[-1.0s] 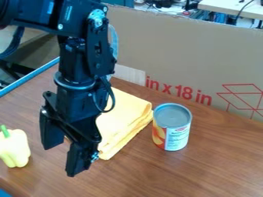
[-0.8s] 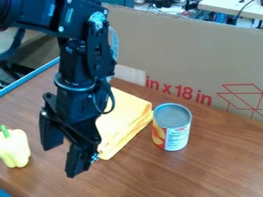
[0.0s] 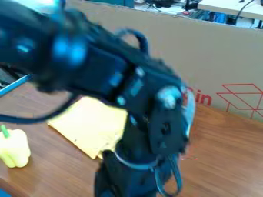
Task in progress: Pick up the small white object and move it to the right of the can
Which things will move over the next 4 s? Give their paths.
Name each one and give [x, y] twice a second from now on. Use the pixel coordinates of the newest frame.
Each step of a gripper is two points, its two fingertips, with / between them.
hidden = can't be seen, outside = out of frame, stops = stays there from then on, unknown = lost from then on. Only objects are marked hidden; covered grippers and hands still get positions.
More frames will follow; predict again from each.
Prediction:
small white object with dark band: hidden hidden hidden hidden [180, 164] [205, 151] [233, 138] [244, 159] [245, 164]
black robot gripper: outside outside outside outside [169, 164]/[185, 186] [192, 152]/[209, 171] [219, 141]/[237, 155] [230, 161]/[248, 177] [228, 165]/[250, 183]

